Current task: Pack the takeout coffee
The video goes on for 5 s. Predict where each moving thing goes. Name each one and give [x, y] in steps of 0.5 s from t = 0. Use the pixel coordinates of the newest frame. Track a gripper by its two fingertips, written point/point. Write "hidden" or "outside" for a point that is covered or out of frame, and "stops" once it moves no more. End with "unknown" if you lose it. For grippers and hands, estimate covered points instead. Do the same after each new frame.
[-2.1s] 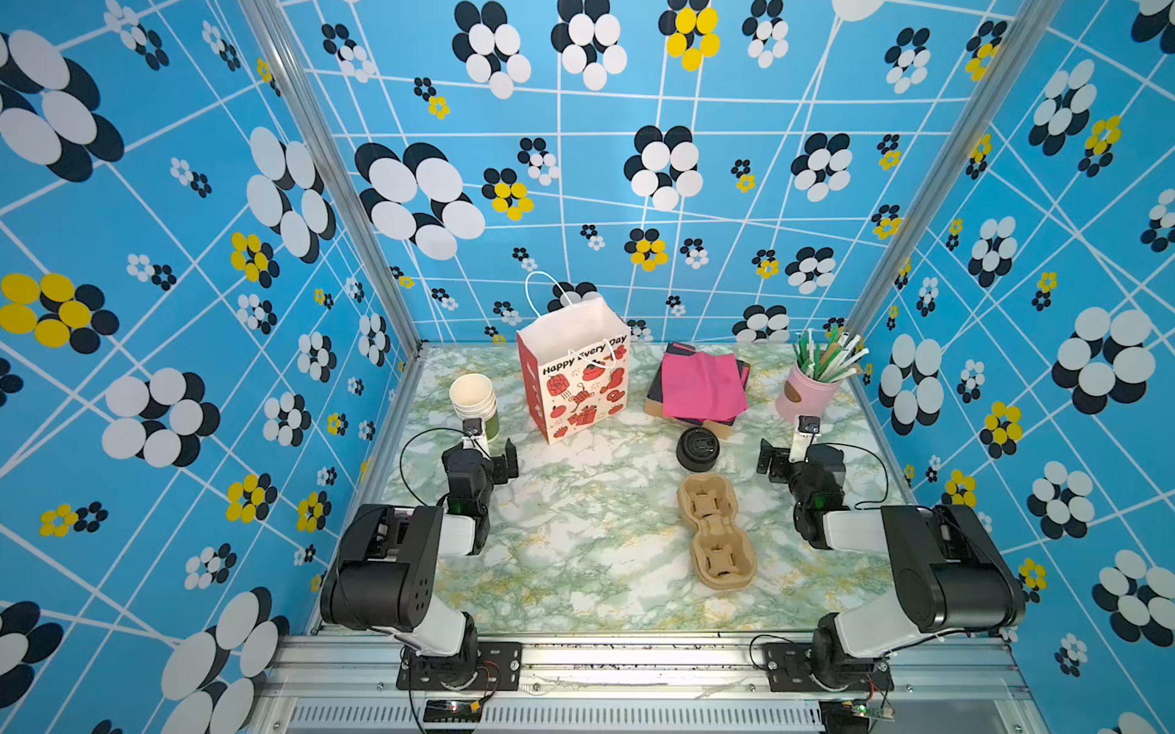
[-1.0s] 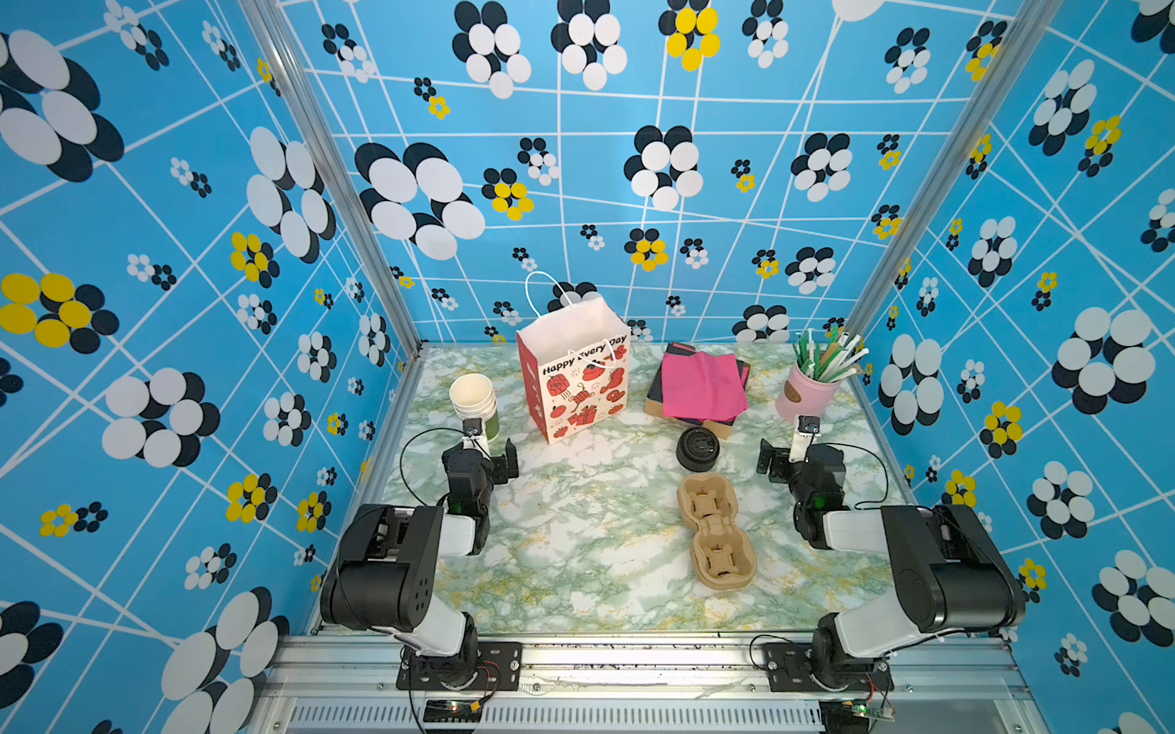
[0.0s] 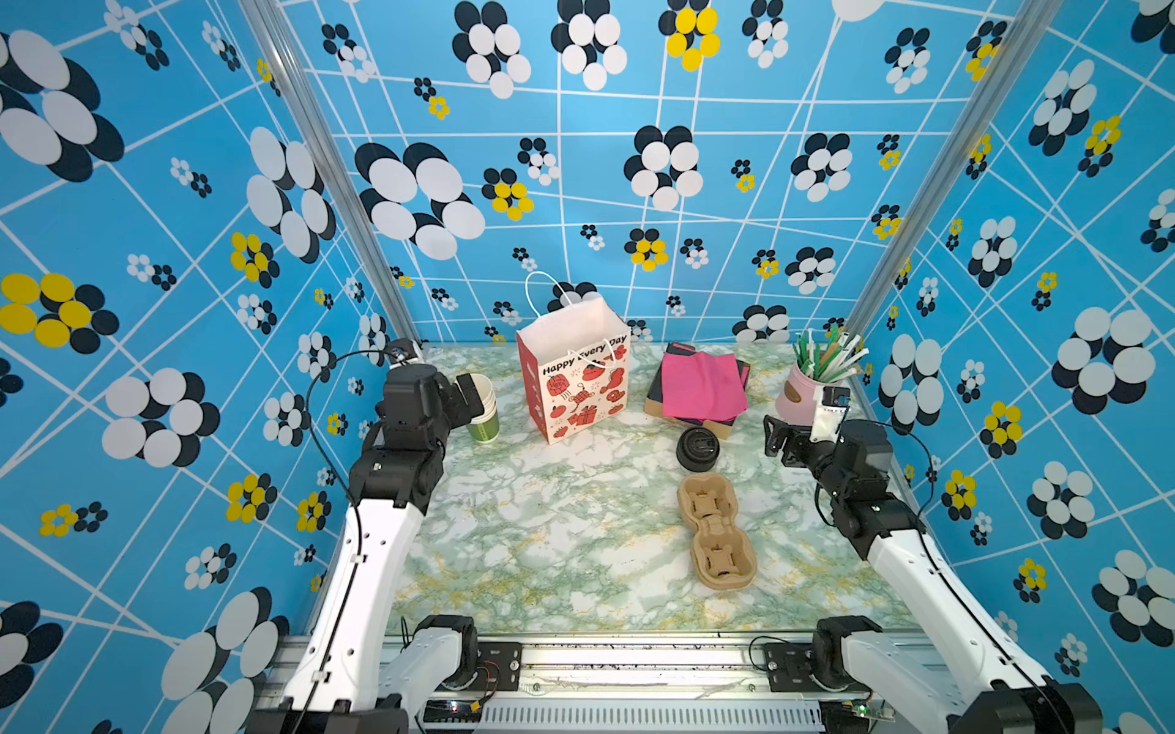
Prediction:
white paper cup: [476, 402] [476, 402] [476, 402] [476, 402] [476, 400] [477, 398] [465, 380] [460, 380] [502, 418] [568, 470] [603, 492]
robot's left gripper: [408, 398]/[463, 380] [429, 423]/[475, 400] [434, 414]/[462, 395] [445, 413]/[459, 402] [453, 407]/[454, 406] [451, 401]/[451, 401] [438, 391]/[439, 390] [421, 381]/[422, 380] [468, 437]/[469, 436] [544, 475]/[545, 475] [583, 489]/[583, 488]
robot's right gripper: [766, 419]/[813, 422] [738, 433]/[783, 430] [726, 433]/[769, 427] [721, 437]/[763, 431] [719, 439]/[761, 433] [714, 441]/[754, 435] [709, 444]/[748, 437] [715, 439]/[757, 431] [733, 431]/[779, 425] stops

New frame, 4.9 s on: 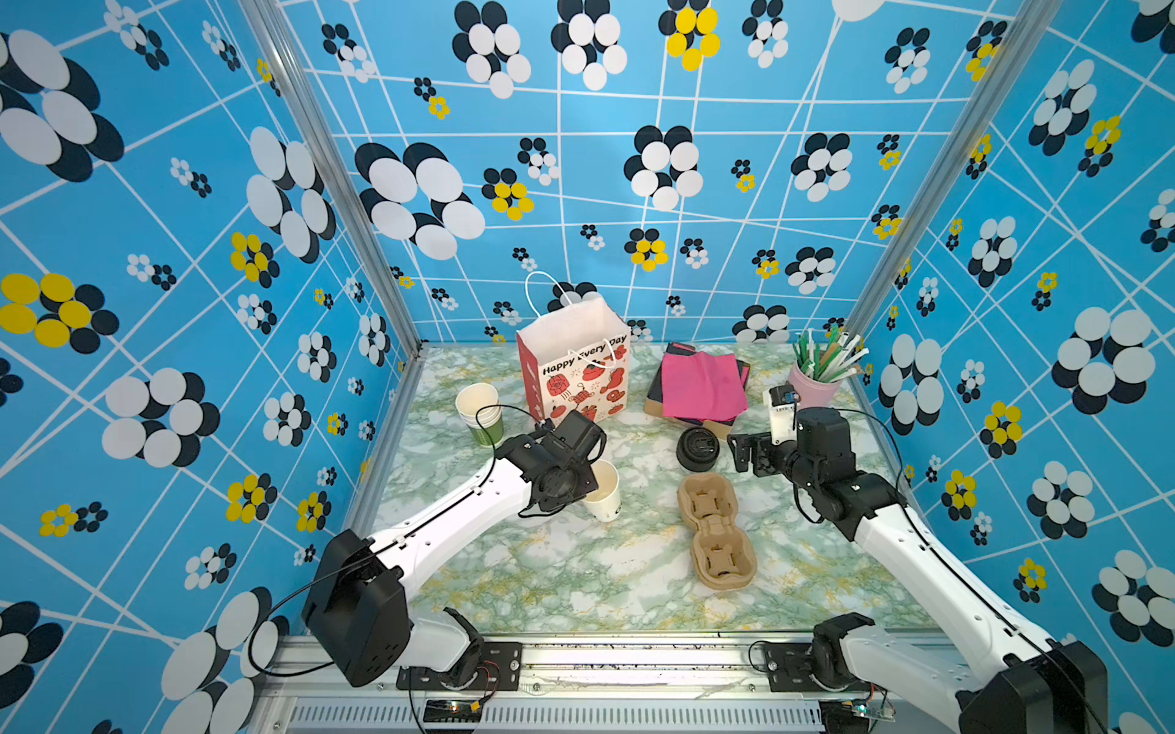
robot's left gripper: [578, 487]/[579, 487] [589, 493]/[590, 493] [588, 495]/[598, 492] [582, 482]/[610, 475] [573, 441]/[623, 443] [571, 447]/[618, 458] [583, 451]/[628, 463] [592, 448]/[637, 461] stops
robot's right gripper: [729, 438]/[775, 431] [728, 441]/[773, 434] [726, 442]/[771, 435] [720, 444]/[763, 436] [703, 438]/[745, 429] [689, 443]/[730, 432] [688, 447]/[727, 436] [686, 446]/[723, 436] stops

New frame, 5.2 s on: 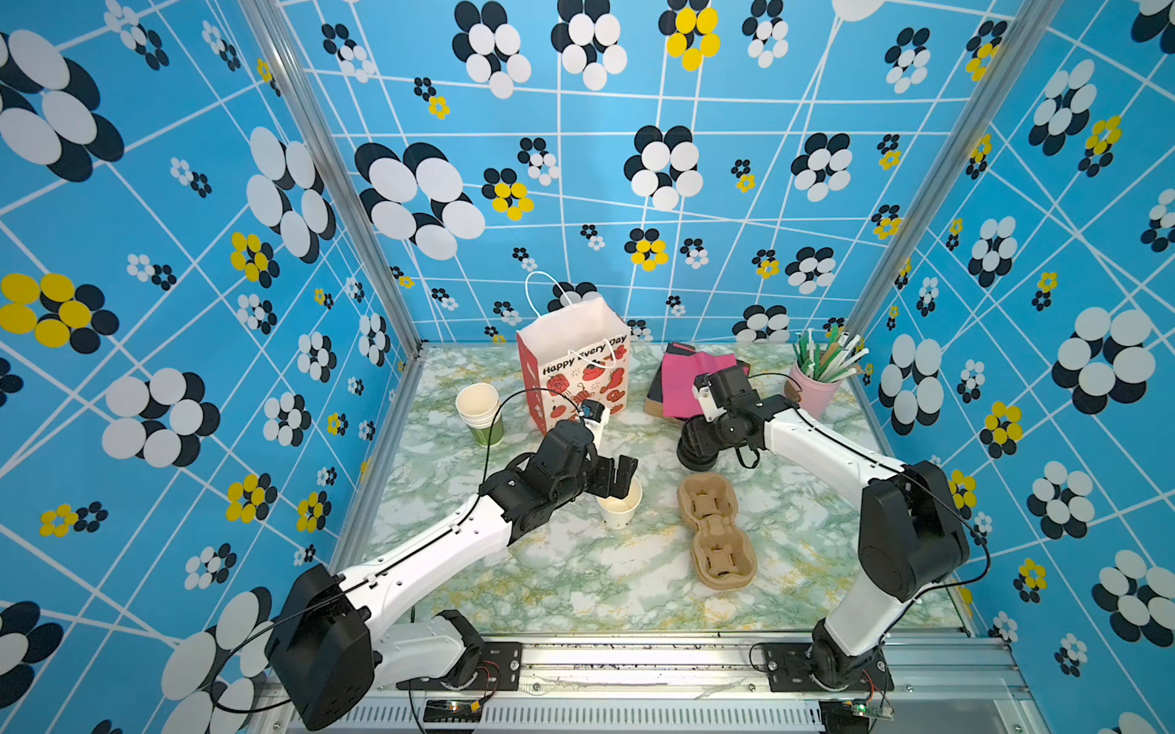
black cup lid: [701, 437] [700, 423] [666, 443] [636, 465] [623, 480] [622, 485] [620, 488] stops
robot's left gripper: [593, 448]/[637, 460] [585, 442]/[629, 453] [565, 439]/[608, 445] [548, 446]/[592, 451] [545, 449]/[589, 452] [544, 452]/[587, 454] [543, 455]/[586, 457] [541, 459]/[583, 459] [546, 466]/[583, 465] [565, 474]/[591, 471] [575, 483]/[598, 480]
robot's right gripper: [691, 441]/[719, 432] [691, 428]/[718, 420] [659, 452]/[683, 437] [629, 479]/[650, 458] [618, 491]/[638, 469] [620, 499]/[639, 476] [614, 498]/[632, 475] stops

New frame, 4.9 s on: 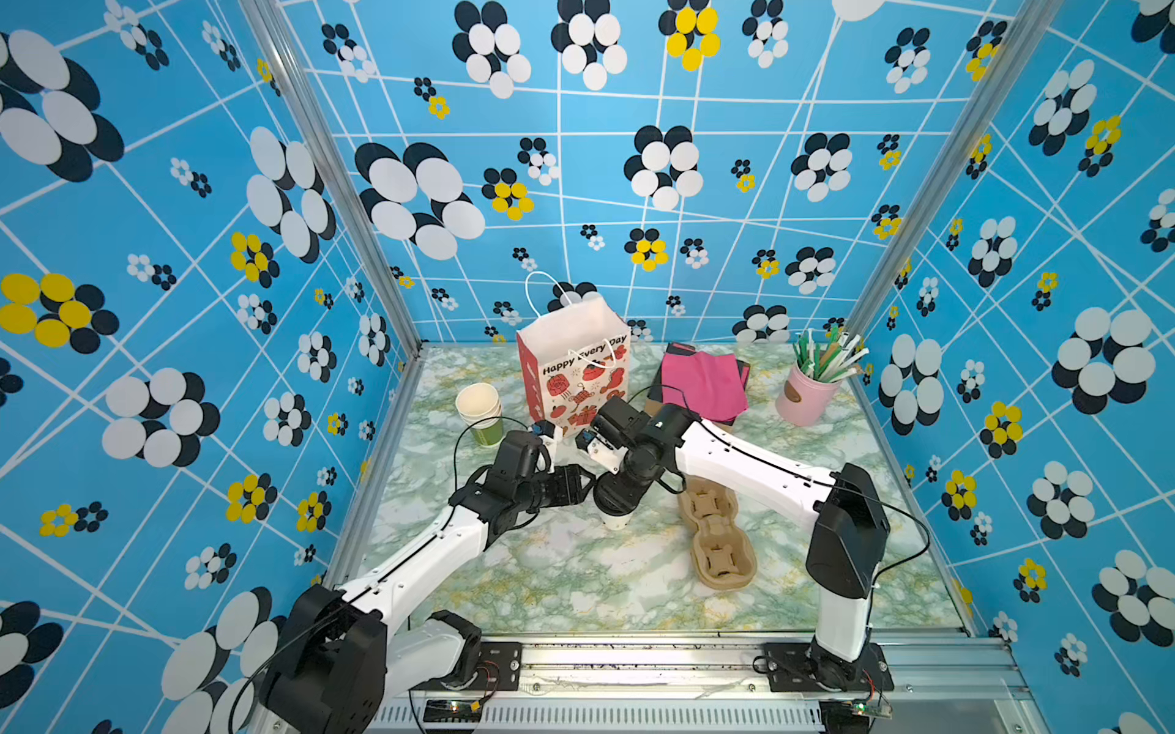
robot's left gripper: [573, 479]/[595, 476] [581, 484]/[603, 481] [588, 484]/[607, 481] [593, 482]/[609, 481] [591, 482]/[608, 483] [590, 485]/[607, 487] [591, 486]/[608, 488] [590, 488]/[612, 491] [595, 460]/[618, 464] [599, 471]/[616, 475] [600, 475]/[614, 477]
robot's right gripper: [612, 506]/[629, 482] [612, 508]/[630, 484] [612, 508]/[630, 484] [610, 507]/[628, 483] [608, 505]/[629, 480] [606, 505]/[630, 478] [606, 491]/[636, 462] [619, 477]/[655, 449] [627, 484]/[664, 456] stops

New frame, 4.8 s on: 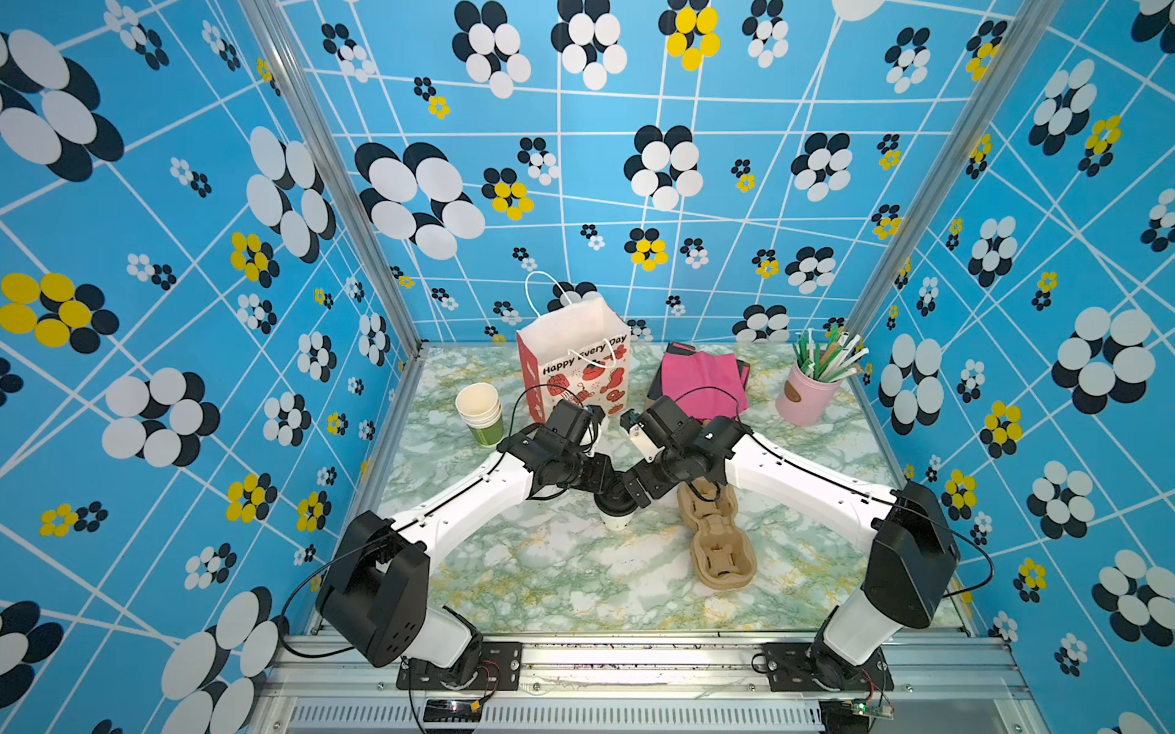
robot's right gripper: [628, 491]/[664, 463] [629, 490]/[665, 462] [631, 479]/[665, 450] [629, 468]/[662, 438] [630, 464]/[663, 434] [630, 468]/[661, 437] [630, 470]/[662, 441] [631, 470]/[655, 453] [633, 482]/[644, 475] stops

